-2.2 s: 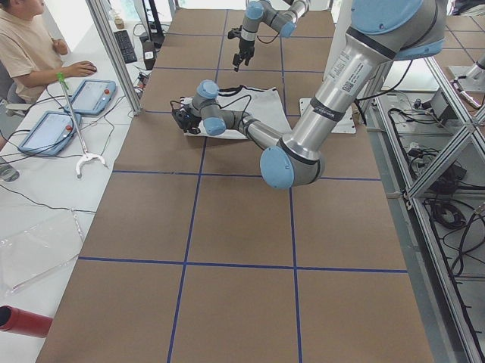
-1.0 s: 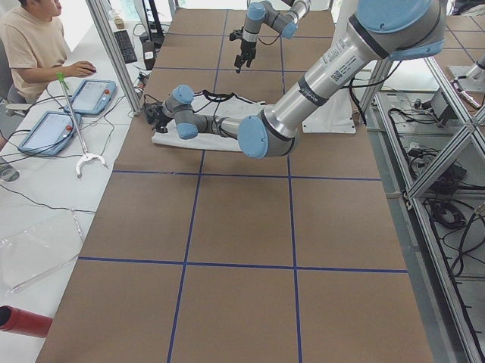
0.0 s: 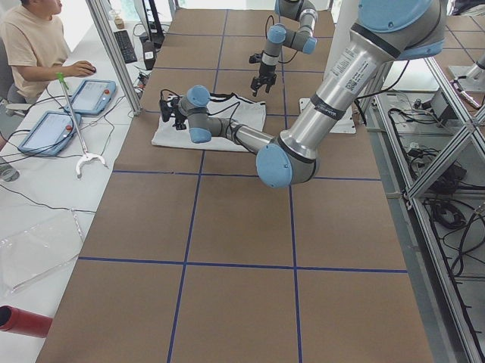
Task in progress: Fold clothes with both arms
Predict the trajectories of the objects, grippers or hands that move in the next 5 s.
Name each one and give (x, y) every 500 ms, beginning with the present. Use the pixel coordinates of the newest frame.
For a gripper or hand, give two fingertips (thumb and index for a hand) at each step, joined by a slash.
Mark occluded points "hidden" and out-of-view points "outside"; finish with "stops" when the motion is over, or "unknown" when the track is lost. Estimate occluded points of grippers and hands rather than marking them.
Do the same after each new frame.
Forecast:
human hand (person's right) on the left: (88, 69)/(96, 70) (88, 69)/(97, 70) (88, 69)/(97, 70) (88, 69)/(97, 70) (88, 69)/(97, 70) (79, 66)/(86, 69) (67, 63)/(73, 68) (55, 60)/(59, 67) (45, 71)/(49, 77) (36, 88)/(39, 91) (31, 84)/(36, 89)
human hand (person's left) on the right: outside outside outside outside outside outside outside (48, 54)/(45, 57) (43, 60)/(42, 64) (36, 68)/(39, 73) (39, 72)/(42, 77)
robot's left gripper: (174, 127)/(172, 115) (175, 130)/(172, 117) (176, 130)/(172, 118) (176, 131)/(173, 118) (177, 133)/(173, 120) (177, 135)/(174, 122) (179, 137)/(176, 123) (198, 130)/(194, 116) (234, 124)/(227, 108) (260, 127)/(250, 114) (273, 139)/(261, 128)
robot's right gripper: (254, 100)/(266, 96) (254, 108)/(266, 105) (258, 110)/(270, 107) (260, 111)/(272, 108) (257, 111)/(269, 108) (260, 112)/(265, 111) (260, 109)/(261, 109) (262, 102)/(262, 102) (264, 99)/(265, 99) stops

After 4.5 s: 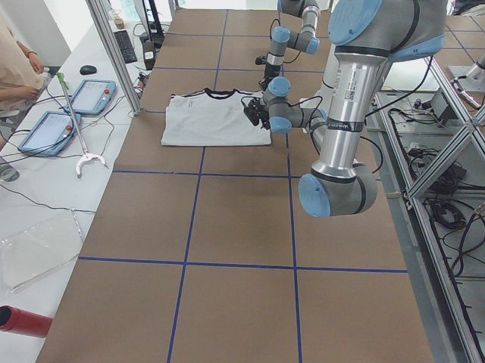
human hand (person's right) on the left: (36, 88)/(39, 92) (31, 84)/(36, 89) (27, 81)/(33, 86) (35, 77)/(42, 82) (55, 74)/(63, 77) (75, 70)/(83, 72) (87, 68)/(96, 69) stops
human hand (person's left) on the right: (36, 68)/(39, 73) (39, 72)/(42, 77) (42, 75)/(45, 81) (44, 77)/(47, 83) outside outside outside outside outside outside outside
robot's left gripper: (259, 127)/(250, 114) (273, 139)/(261, 128) (275, 146)/(264, 135) (274, 146)/(265, 138) (270, 142)/(268, 140) (272, 131)/(272, 130) (283, 111)/(282, 111) (253, 109)/(253, 109) (223, 118)/(223, 117) (198, 126)/(198, 126) (187, 132)/(187, 131)
robot's right gripper: (265, 99)/(266, 99) (265, 99)/(266, 99) (265, 99)/(266, 99) (265, 99)/(266, 98) (265, 98)/(266, 98) (267, 96)/(268, 96) (277, 85)/(277, 85) (252, 80)/(253, 80) (226, 85)/(226, 85) (206, 89)/(206, 89) (197, 94)/(198, 93)

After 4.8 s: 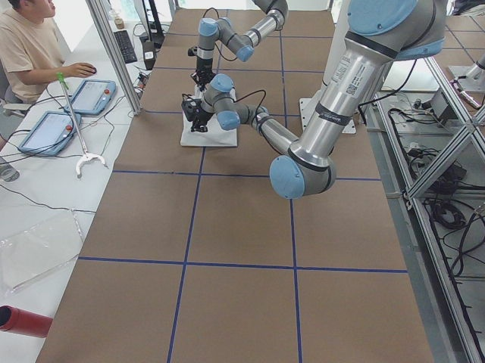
robot's left gripper: (191, 131)/(191, 131) (175, 138)/(172, 130) (163, 143)/(162, 129) (165, 156)/(171, 140) (162, 187)/(175, 170) (151, 223)/(168, 204) (154, 257)/(172, 234) (163, 264)/(180, 240) stops
robot's right gripper: (201, 92)/(202, 92) (183, 87)/(190, 85) (175, 74)/(187, 69) (187, 64)/(194, 58) (201, 48)/(204, 41) (217, 37)/(220, 31) (224, 27)/(226, 21) (225, 21)/(227, 15) stops

